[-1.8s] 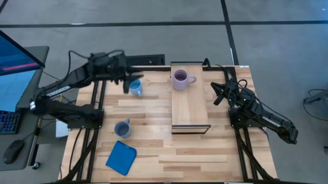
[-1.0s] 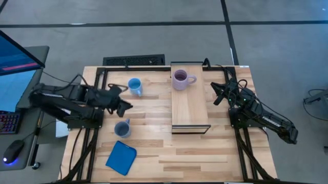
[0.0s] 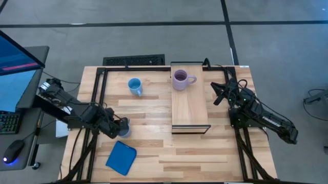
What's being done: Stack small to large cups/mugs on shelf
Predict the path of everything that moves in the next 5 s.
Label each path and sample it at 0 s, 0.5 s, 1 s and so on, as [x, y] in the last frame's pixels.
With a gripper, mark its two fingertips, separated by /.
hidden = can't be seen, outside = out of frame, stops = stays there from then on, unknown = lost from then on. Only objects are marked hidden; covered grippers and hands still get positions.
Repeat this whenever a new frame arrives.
robot's left gripper: [116, 130]/[120, 129] [118, 130]/[122, 130] [118, 137]/[122, 137] [115, 133]/[119, 133] [112, 136]/[116, 135] [114, 132]/[118, 132] [112, 133]/[116, 132] [113, 134]/[117, 134] [117, 136]/[121, 136] stops

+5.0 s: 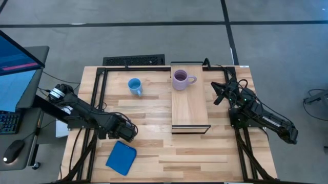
robot's left gripper: [118, 136]/[122, 136] [117, 136]/[121, 136] [120, 135]/[120, 135] [119, 134]/[120, 134] [119, 133]/[121, 133] [119, 133]/[121, 133] [120, 133]/[122, 133] [120, 133]/[122, 133] [121, 135]/[123, 135] [121, 136]/[123, 136] [125, 131]/[125, 131]

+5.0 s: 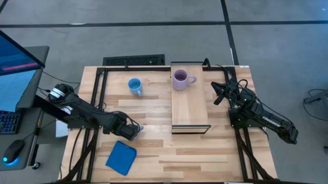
gray-blue mug: [132, 131] [139, 122] [149, 109] [159, 96] [165, 91] [171, 93] [175, 96] [178, 99] stops
robot's left gripper: [125, 131]/[125, 131] [131, 121]/[131, 121] [143, 107]/[143, 107] [153, 92]/[153, 92] [157, 88]/[157, 88] [167, 89]/[167, 89] [170, 94]/[170, 94] [171, 94]/[171, 94] [173, 97]/[173, 97] stops

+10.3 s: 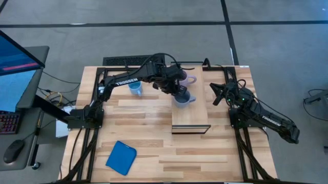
robot's left gripper: [174, 93]/[178, 94] [174, 93]/[177, 94] [174, 92]/[177, 93] [169, 80]/[172, 82] [146, 70]/[150, 73] [138, 60]/[141, 63] [126, 50]/[130, 52] [120, 47]/[124, 49] [113, 49]/[117, 51] [113, 60]/[117, 62] [123, 69]/[126, 71]

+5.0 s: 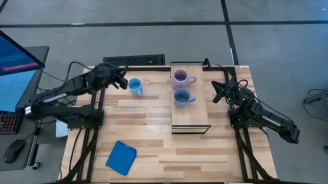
robot's left gripper: [123, 69]/[126, 71] [129, 68]/[132, 70] [130, 74]/[133, 75] [127, 75]/[130, 76] [127, 75]/[130, 76] [127, 75]/[130, 76] [128, 76]/[130, 77] [128, 76]/[130, 78] [124, 79]/[128, 81] [124, 79]/[128, 81] [130, 75]/[134, 79]

